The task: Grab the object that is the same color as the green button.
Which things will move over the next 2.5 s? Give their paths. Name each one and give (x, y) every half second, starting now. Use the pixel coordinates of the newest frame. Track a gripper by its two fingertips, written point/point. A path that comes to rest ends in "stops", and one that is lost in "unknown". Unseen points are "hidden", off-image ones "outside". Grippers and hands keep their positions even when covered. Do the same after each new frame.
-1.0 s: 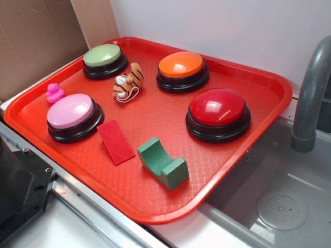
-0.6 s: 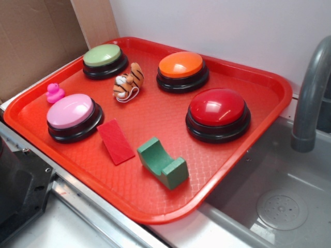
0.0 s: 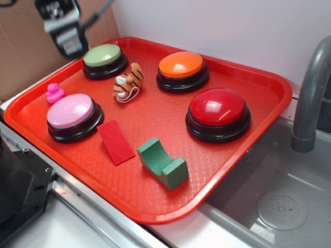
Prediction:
green arch block: (162, 163) (162, 163) (162, 163) (163, 164) (164, 165) (142, 126)
robot's right gripper: (86, 34)/(89, 61) (150, 101)/(126, 132) (174, 140)/(133, 161) (166, 161)/(132, 190) (173, 166)/(147, 189) (149, 144)/(130, 171)

